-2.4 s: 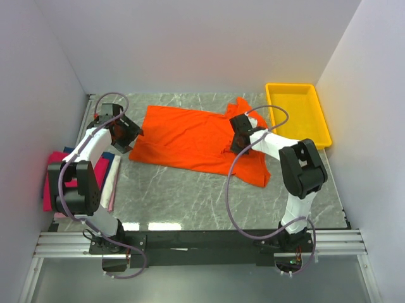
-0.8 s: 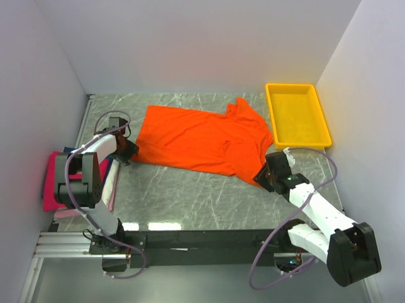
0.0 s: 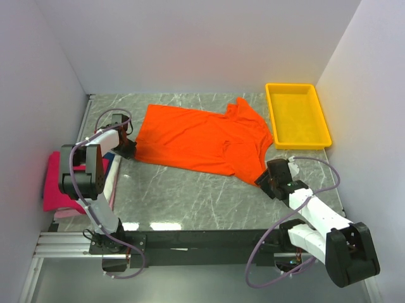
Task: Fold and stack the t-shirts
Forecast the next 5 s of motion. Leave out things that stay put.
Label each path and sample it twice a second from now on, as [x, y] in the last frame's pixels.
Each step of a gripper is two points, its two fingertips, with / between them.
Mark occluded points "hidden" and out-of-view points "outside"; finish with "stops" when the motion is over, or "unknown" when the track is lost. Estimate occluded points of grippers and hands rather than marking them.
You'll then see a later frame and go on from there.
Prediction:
orange t-shirt: [204, 141] [204, 141] [204, 143] [204, 148] [203, 152] [203, 154] [203, 154] [200, 157] [200, 162] stops
robot's left gripper: [133, 156]/[133, 156] [133, 156]/[133, 156] [133, 158]/[133, 158] [129, 167]/[129, 167] [123, 179]/[132, 166] [134, 146]/[137, 142] [148, 165]/[148, 165] [143, 171]/[143, 171] [139, 176]/[140, 175] [136, 167]/[136, 167] [135, 171]/[135, 171]
robot's right gripper: [257, 182]/[264, 189] [261, 182]/[261, 182] [268, 185]/[268, 185] [270, 189]/[270, 189] [266, 189]/[274, 198] [250, 161]/[261, 167] [237, 170]/[247, 174] [237, 171]/[246, 176] [241, 181]/[251, 186] [229, 169]/[239, 172] [221, 175]/[230, 175]

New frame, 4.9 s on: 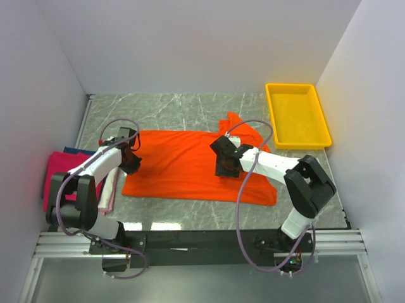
robot's left gripper: [136, 171]/[136, 171] [133, 172]/[133, 172] [132, 173]/[132, 173] [130, 173]/[130, 173] [131, 172]/[131, 172] [133, 170]/[133, 170] [133, 167]/[133, 167] [133, 161]/[133, 161] [133, 159]/[133, 159] [130, 138]/[131, 136] [136, 134]/[140, 130]
robot's right gripper: [220, 174]/[229, 175] [224, 174]/[227, 175] [227, 171]/[227, 171] [227, 172]/[228, 172] [224, 164]/[232, 165] [236, 159]/[243, 161] [247, 159]/[254, 161] [250, 159]/[250, 159] [253, 157]/[253, 157] [250, 141]/[258, 144] [250, 133]/[257, 137]

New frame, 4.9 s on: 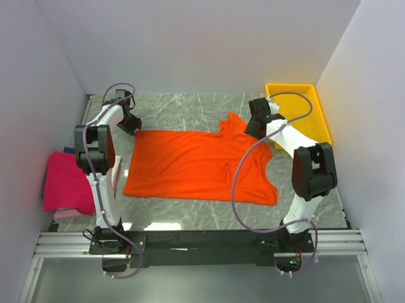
robot's left gripper: [136, 134]/[140, 130] [136, 134]/[140, 129] [135, 131]/[139, 127] [142, 134]/[145, 131] [143, 133]/[143, 133] [143, 132]/[143, 132] [143, 132]/[143, 132] [144, 131]/[144, 131] [140, 123]/[140, 123] [138, 128]/[140, 125] [141, 131]/[143, 128]
robot's right gripper: [250, 133]/[257, 136] [253, 133]/[260, 136] [253, 134]/[260, 137] [254, 136]/[260, 139] [255, 136]/[262, 139] [259, 133]/[265, 136] [259, 134]/[263, 136] [261, 135]/[261, 135] [265, 128]/[265, 128] [267, 130]/[267, 130] [265, 131]/[265, 131]

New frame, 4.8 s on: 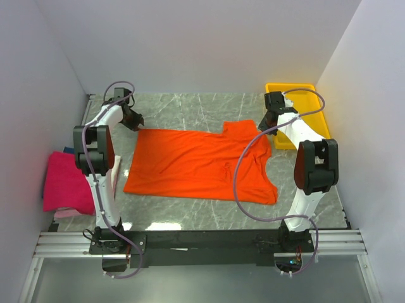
orange t-shirt: [203, 163] [203, 163] [203, 163] [203, 163] [203, 165] [202, 169] [202, 172] stops
robot's left gripper: [141, 129]/[143, 126] [139, 132]/[141, 129] [141, 130]/[141, 130] [140, 127]/[140, 127] [133, 132]/[133, 132] [129, 140]/[129, 140] [128, 145]/[128, 145] [125, 146]/[125, 146] [127, 158]/[127, 158] [123, 161]/[127, 155] [152, 145]/[154, 142]
robot's right gripper: [265, 132]/[265, 132] [265, 131]/[265, 131] [265, 131]/[265, 131] [266, 129]/[266, 129] [270, 136]/[270, 136] [271, 147]/[271, 147] [271, 153]/[271, 153] [271, 153]/[271, 153] [269, 165]/[269, 165] [265, 161]/[272, 166] [246, 144]/[254, 146]

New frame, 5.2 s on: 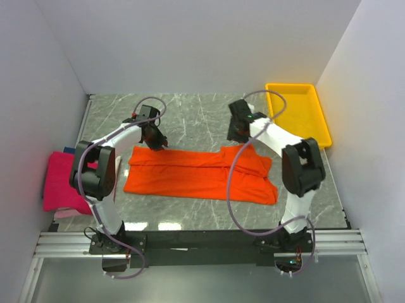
robot's left gripper: [163, 148]/[166, 146] [163, 154]/[165, 152] [163, 154]/[165, 152] [163, 155]/[165, 153] [163, 156]/[165, 154] [161, 155]/[164, 153] [159, 154]/[161, 152] [158, 156]/[160, 154] [157, 161]/[159, 159] [155, 166]/[157, 164] [150, 165]/[152, 163]
robot's right gripper: [231, 140]/[238, 141] [222, 143]/[228, 144] [224, 146]/[224, 146] [221, 146]/[225, 146] [222, 148]/[223, 148] [226, 144]/[226, 144] [231, 152]/[231, 152] [230, 164]/[230, 164] [231, 169]/[231, 169] [231, 171]/[231, 171] [232, 175]/[232, 175]

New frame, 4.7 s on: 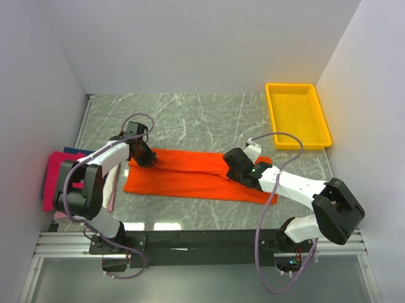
robot's left gripper: [155, 165]/[157, 163] [147, 165]/[149, 163] [143, 167]/[145, 165] [142, 169]/[145, 166] [177, 146]/[183, 143] [220, 155]/[227, 154] [228, 156]/[235, 155] [233, 155]/[239, 154] [237, 156]/[237, 156] [237, 154]/[237, 154] [231, 166]/[231, 166]
robot's right gripper: [232, 172]/[232, 172] [232, 176]/[232, 176] [232, 178]/[232, 178] [230, 176]/[233, 178] [252, 146]/[262, 152] [268, 157]/[275, 163] [268, 161]/[275, 167] [269, 160]/[275, 165] [268, 159]/[274, 165] [271, 154]/[277, 160] [271, 154]/[277, 160]

